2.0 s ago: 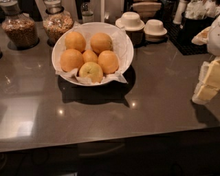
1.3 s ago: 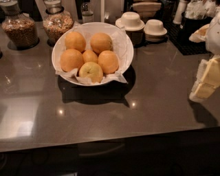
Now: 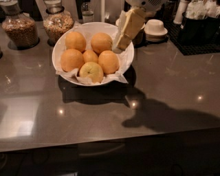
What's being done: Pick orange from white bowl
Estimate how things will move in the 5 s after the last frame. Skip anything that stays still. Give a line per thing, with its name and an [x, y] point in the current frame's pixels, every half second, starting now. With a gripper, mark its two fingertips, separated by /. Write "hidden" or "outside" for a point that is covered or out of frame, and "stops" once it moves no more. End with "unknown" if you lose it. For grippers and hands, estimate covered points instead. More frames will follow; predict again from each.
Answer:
robot gripper: [116, 51]/[111, 0] [118, 51]/[114, 0] [111, 54]/[109, 2] [101, 57]/[101, 7] [97, 59]/[102, 14] [95, 58]/[100, 22] [93, 47]/[96, 31] [94, 47]/[97, 31] [94, 52]/[97, 31] [96, 50]/[102, 27] [98, 47]/[104, 27]

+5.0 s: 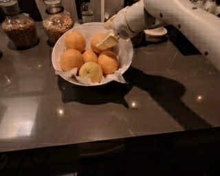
robot gripper: [98, 47]/[104, 27] [95, 50]/[102, 29] [92, 53]/[100, 30] [92, 54]/[101, 31] [94, 54]/[103, 31] [95, 54]/[106, 31] [95, 54]/[106, 31] [96, 54]/[106, 31] [96, 54]/[106, 32] [95, 54]/[105, 32] [95, 54]/[103, 32]

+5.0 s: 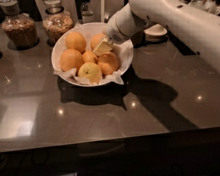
robot gripper: [95, 54]/[103, 32] [93, 54]/[102, 31] [92, 58]/[102, 34] [92, 54]/[103, 33] [93, 52]/[103, 33] [91, 52]/[101, 32] [91, 52]/[101, 32] [92, 54]/[102, 31] [92, 57]/[102, 31] [92, 59]/[102, 30] [93, 59]/[103, 30]

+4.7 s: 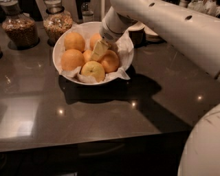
orange: [100, 43] [100, 43] [100, 43] [100, 43] [100, 43] [100, 43] [99, 40] [99, 36] [100, 39] [99, 42] [99, 42]
robot gripper: [93, 59]/[102, 30] [94, 59]/[103, 30] [94, 59]/[103, 29] [93, 59]/[103, 29] [94, 57]/[103, 29] [94, 54]/[102, 30] [92, 49]/[101, 29] [92, 41]/[101, 26] [105, 30]/[108, 22] [116, 23]/[114, 17] [116, 20]/[114, 14]

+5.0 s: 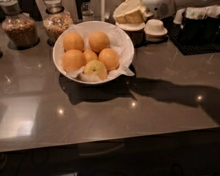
robot gripper: [116, 20]/[114, 14] [105, 23]/[103, 18] [98, 26]/[97, 20] [95, 32]/[95, 19] [96, 43]/[99, 14] [96, 47]/[101, 14] [92, 42]/[95, 25] [93, 44]/[97, 27] [92, 47]/[98, 23] [91, 47]/[98, 23] [91, 45]/[98, 28]

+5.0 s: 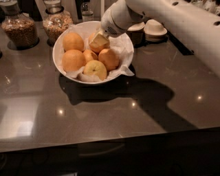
robot gripper: [91, 45]/[98, 28] [91, 50]/[101, 28] [89, 52]/[101, 27] [90, 51]/[100, 28] [90, 52]/[101, 30] [90, 52]/[100, 30] [89, 52]/[99, 30] [89, 51]/[98, 30] [89, 51]/[97, 30] stops

